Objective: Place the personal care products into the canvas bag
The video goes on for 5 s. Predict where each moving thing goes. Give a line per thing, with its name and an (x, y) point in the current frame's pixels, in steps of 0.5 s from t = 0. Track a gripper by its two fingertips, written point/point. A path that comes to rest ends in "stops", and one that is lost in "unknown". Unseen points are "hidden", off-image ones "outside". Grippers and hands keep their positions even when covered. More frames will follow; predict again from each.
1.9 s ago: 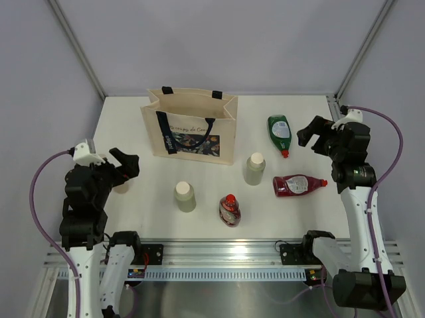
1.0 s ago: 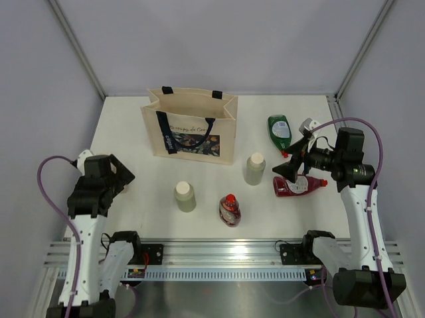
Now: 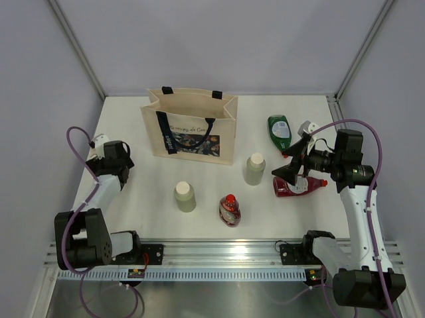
beige pump bottle: hidden hidden hidden hidden (114, 152) (115, 145) (122, 148) (131, 149) (134, 149) (135, 150) (134, 146)
robot's left gripper: (102, 175)/(121, 163) (101, 168)/(123, 159) (98, 160)/(121, 153) (96, 154)/(118, 148) (98, 148)/(120, 141) (104, 139)/(118, 136) (113, 144)/(127, 142) (121, 146)/(134, 143) (124, 150)/(145, 147) (130, 150)/(146, 149) (128, 150)/(142, 148)

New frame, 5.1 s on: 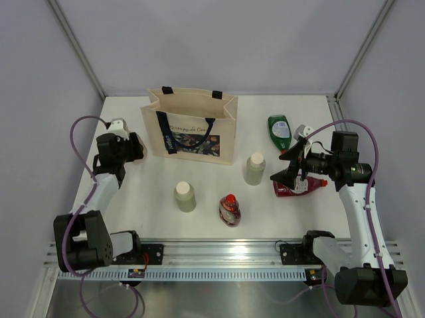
beige pump bottle: (133, 144) (128, 142) (166, 118) (190, 101) (199, 108) hidden (205, 129) stops
grey-green bottle with white cap: (254, 170) (254, 170) (254, 170) (254, 170) (254, 170) (254, 170) (254, 170) (254, 170) (254, 170) (254, 170) (248, 154)
robot's left gripper: (127, 148)/(141, 146) (126, 148)/(139, 143) (161, 125)/(174, 123) (187, 84)/(201, 81) (195, 117)/(207, 116) (197, 113)/(215, 112) (192, 109)/(211, 112) (142, 116)/(168, 122) (142, 163)/(164, 165) (142, 171)/(163, 171) (145, 172)/(165, 173)
robot's right gripper: (271, 177)/(279, 157) (270, 177)/(278, 158) (270, 176)/(278, 158) (270, 175)/(278, 158) (269, 175)/(277, 158) (269, 175)/(277, 159) (269, 172)/(280, 157) (255, 170)/(271, 158) (247, 173)/(263, 162) (248, 168)/(260, 160) (245, 161)/(256, 151)

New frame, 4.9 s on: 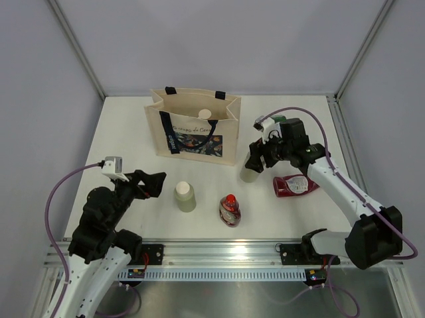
grey-green bottle with white cap: (252, 165) (230, 108) (209, 81) (191, 123) hidden hidden (190, 135) stops
pale green bottle with white cap: (185, 197) (185, 197) (185, 197) (185, 197) (185, 197) (185, 197) (186, 197) (195, 197) stops
robot's left gripper: (144, 172)/(164, 172) (149, 171)/(168, 173) (150, 171)/(169, 172) (151, 174)/(170, 176) (154, 178)/(172, 180) (159, 183)/(177, 182) (165, 187)/(185, 185) (179, 182)/(201, 184) (178, 181)/(200, 186) (185, 189)/(206, 197) (191, 185)/(207, 191)
robot's right gripper: (247, 165)/(258, 155) (230, 114)/(239, 105) (204, 79)/(214, 73) (182, 123)/(191, 113) (181, 127)/(191, 117) (180, 134)/(188, 119) (208, 113)/(215, 93) (246, 154)/(253, 141) (246, 159)/(251, 145) stops

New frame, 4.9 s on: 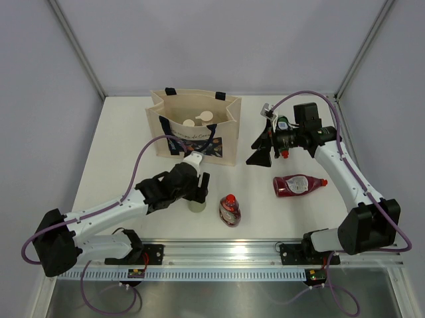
pale green bottle with white cap: (197, 197) (195, 197) (192, 188) (197, 171) (202, 166) (204, 163) (202, 139) (200, 90) (185, 111) (188, 121) (189, 127)
robot's left gripper: (190, 185)/(207, 191) (190, 185)/(206, 191) (184, 176)/(199, 177) (189, 162)/(201, 159) (194, 155)/(203, 150) (192, 155)/(198, 148) (178, 136)/(187, 130) (146, 142)/(165, 146) (153, 171)/(170, 176) (162, 174)/(178, 179) (171, 178)/(186, 183)
robot's right gripper: (247, 161)/(251, 147) (247, 165)/(251, 150) (235, 172)/(238, 155) (209, 176)/(212, 154) (200, 173)/(204, 151) (197, 174)/(199, 157) (196, 175)/(198, 157) (191, 103)/(199, 86) (178, 121)/(186, 109) (185, 131)/(195, 119) (183, 115)/(195, 98)

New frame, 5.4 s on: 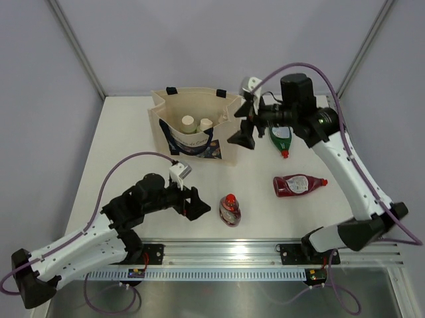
red Fairy dish soap bottle: (230, 211) (230, 211) (232, 209) (236, 207) (236, 205) (233, 198) (228, 188) (222, 179) (220, 170) (218, 162) (207, 115)
robot's left gripper: (195, 194)/(210, 207) (212, 190)/(218, 217) (224, 188)/(224, 213) (238, 191)/(235, 215) (245, 196)/(241, 209) (235, 183)/(236, 195) (234, 181)/(236, 191) (230, 164)/(234, 174) (225, 153)/(230, 162) (217, 136)/(227, 150) (160, 109)/(184, 122)
robot's right gripper: (228, 141)/(234, 117) (255, 200)/(255, 174) (256, 206)/(253, 180) (255, 207)/(252, 181) (256, 206)/(253, 181) (254, 203)/(254, 179) (241, 193)/(240, 175) (229, 199)/(225, 181) (219, 183)/(215, 171) (216, 173)/(213, 164) (210, 139)/(210, 130)

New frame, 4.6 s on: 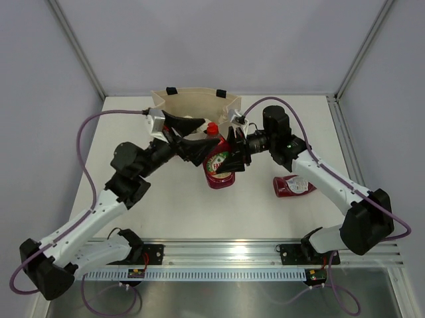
red Fairy dish soap bottle: (218, 159) (203, 99) (204, 106) (198, 124) (199, 132) stops
green dish soap bottle: hidden (280, 134) (280, 134) (280, 134) (280, 134) (280, 134) (280, 134) (280, 134) (278, 135) (272, 136) (273, 138)
robot's left gripper: (204, 120)/(219, 138) (154, 124)/(179, 135) (144, 168)/(166, 175) (151, 173)/(172, 180) (157, 176)/(177, 183) (165, 176)/(183, 184) (172, 178)/(189, 185) (175, 179)/(192, 185) (178, 178)/(194, 185) stops
robot's right gripper: (216, 170)/(214, 162) (202, 115)/(204, 106) (203, 116)/(207, 107) (205, 132)/(208, 122) (200, 132)/(208, 112) (255, 92)/(272, 79) (277, 124)/(294, 128) (275, 126)/(292, 130) (272, 131)/(289, 134) (266, 136)/(281, 136) (267, 141)/(282, 135)

